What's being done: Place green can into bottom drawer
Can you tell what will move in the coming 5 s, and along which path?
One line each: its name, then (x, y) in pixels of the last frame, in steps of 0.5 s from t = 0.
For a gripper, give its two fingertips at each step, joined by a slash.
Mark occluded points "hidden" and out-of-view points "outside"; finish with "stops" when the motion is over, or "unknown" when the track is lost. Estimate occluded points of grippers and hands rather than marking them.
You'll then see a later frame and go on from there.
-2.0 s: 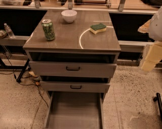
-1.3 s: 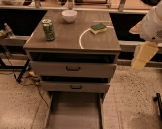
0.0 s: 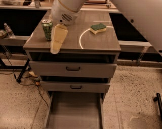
green can: (48, 30) (48, 30) (48, 30) (48, 30) (49, 30) (45, 30) (43, 32) (44, 36) (50, 40) (58, 45) (62, 59)
robot gripper: (54, 52)/(50, 17) (54, 50)/(53, 17) (53, 43)/(57, 16) (49, 41)/(56, 17) (41, 40)/(53, 19) (38, 34)/(45, 23) (37, 34)/(43, 24) (38, 38)/(45, 27) (43, 43)/(52, 31) (51, 48)/(60, 35) (56, 63)/(64, 50)

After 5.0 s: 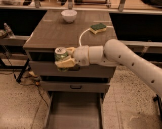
green can: (62, 59) (69, 80) (70, 89) (69, 91) (69, 93) (70, 95) (71, 98) (75, 101) (79, 104) (81, 105) (83, 106)
robot gripper: (56, 63)/(64, 50) (63, 85)/(70, 71) (65, 93)/(71, 80) (64, 95)/(68, 82) (64, 98)/(69, 86) (66, 100)/(70, 89) (68, 102)/(72, 92) (72, 105)/(76, 95) (76, 108)/(79, 99) (78, 109)/(81, 100) (80, 111)/(83, 102)

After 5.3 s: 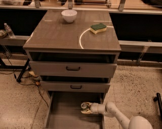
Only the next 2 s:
green can: (85, 107) (86, 110) (87, 115) (88, 116) (88, 117)
robot gripper: (81, 112)/(84, 103) (83, 115)/(85, 106) (84, 122)/(87, 104) (86, 121)/(90, 100) (91, 115)/(96, 93)

